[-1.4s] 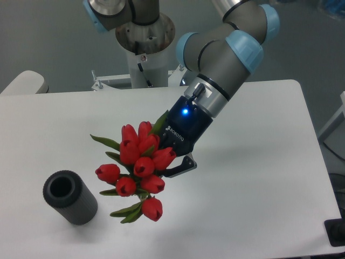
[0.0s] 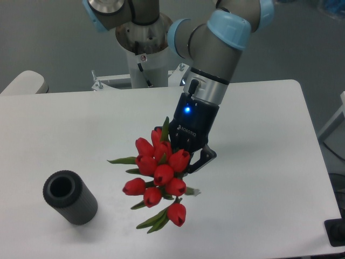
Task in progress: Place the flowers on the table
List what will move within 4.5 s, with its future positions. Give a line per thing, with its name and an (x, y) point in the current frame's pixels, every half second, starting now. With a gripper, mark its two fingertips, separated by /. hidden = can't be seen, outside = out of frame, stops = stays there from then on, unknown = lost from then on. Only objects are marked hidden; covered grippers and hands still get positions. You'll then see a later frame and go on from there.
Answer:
red tulip bouquet: (160, 176) (164, 176) (170, 161) (167, 147) (163, 145) (159, 145) (156, 145) stops
gripper: (176, 186)/(165, 180) (178, 183)/(170, 177) (187, 163)/(183, 157) (180, 146)/(177, 140) (169, 146)/(167, 139) (169, 156)/(162, 133) (173, 162)/(164, 140) (165, 177)/(147, 157) (167, 181)/(140, 160) (197, 182)/(174, 157)

